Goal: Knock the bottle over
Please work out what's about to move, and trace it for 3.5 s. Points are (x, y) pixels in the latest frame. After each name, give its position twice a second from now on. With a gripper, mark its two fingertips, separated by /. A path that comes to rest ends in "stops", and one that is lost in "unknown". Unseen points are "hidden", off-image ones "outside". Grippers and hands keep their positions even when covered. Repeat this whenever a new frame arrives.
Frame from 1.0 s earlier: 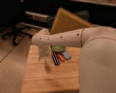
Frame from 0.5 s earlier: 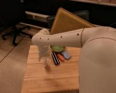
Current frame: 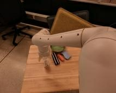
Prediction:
small clear bottle with white label: (46, 63) (46, 63) (46, 63) (46, 63) (46, 63) (46, 62) (45, 59) (46, 58)
robot's right gripper: (41, 61)/(52, 60) (41, 61)/(52, 60) (43, 61)/(49, 60) (46, 61)/(47, 60) (45, 62)/(46, 62) (41, 63)/(42, 63) (46, 57)/(47, 57) (51, 54)/(53, 53)

